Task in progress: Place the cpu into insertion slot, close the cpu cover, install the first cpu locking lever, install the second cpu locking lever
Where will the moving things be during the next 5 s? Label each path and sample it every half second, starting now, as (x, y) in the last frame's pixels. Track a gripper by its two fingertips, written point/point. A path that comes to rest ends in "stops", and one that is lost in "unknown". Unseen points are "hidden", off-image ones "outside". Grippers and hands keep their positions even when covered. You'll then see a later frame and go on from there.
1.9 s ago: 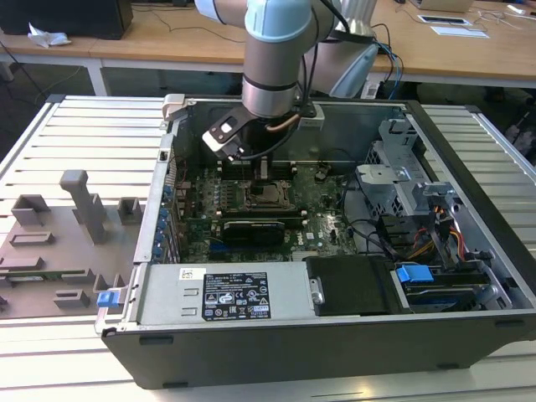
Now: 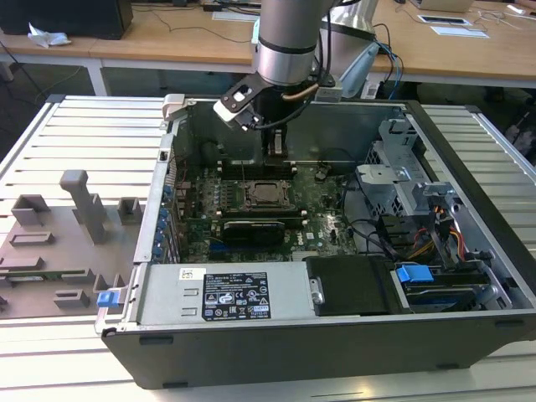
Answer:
gripper: (268, 173)/(268, 173) (268, 169)/(268, 168) (269, 164)/(269, 163) (269, 160)/(269, 160) (269, 157)/(269, 156) (270, 153)/(270, 152) (270, 148)/(270, 148) (270, 144)/(270, 143) stops

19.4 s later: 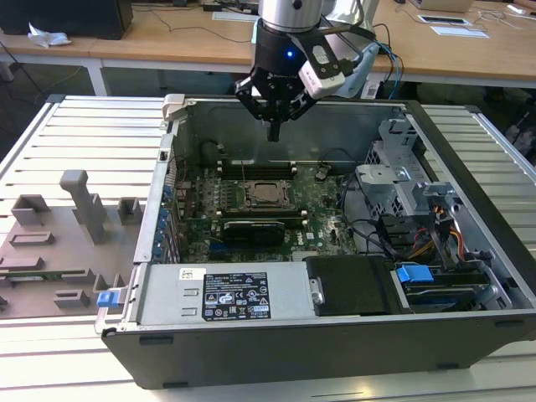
metal CPU locking lever: (243, 167) (243, 167) (243, 167) (243, 167) (243, 167) (243, 167) (243, 167) (243, 167) (243, 167) (247, 168) (254, 171)
gripper: (273, 141)/(272, 141) (272, 141)/(271, 141) (266, 141)/(266, 141) (250, 141)/(250, 141) (245, 144)/(245, 144) (242, 151)/(242, 151) (239, 155)/(238, 155) (235, 157)/(235, 157) (235, 159)/(234, 159) (243, 160)/(242, 160) (248, 162)/(248, 162)

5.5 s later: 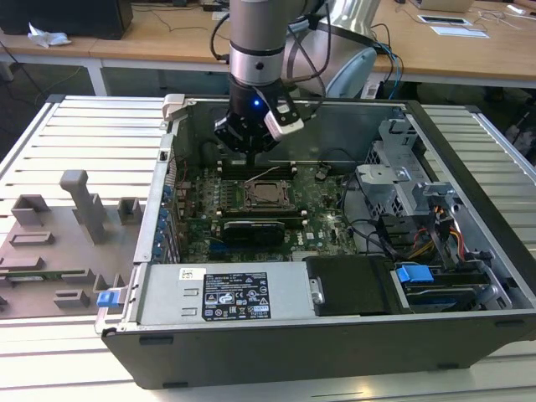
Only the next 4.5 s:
gripper: (250, 168)/(250, 168) (252, 172)/(252, 172) (254, 173)/(254, 173) (263, 175)/(262, 175) (265, 176)/(265, 176) (263, 177)/(263, 177) (264, 177)/(264, 177) (271, 177)/(271, 177) stops

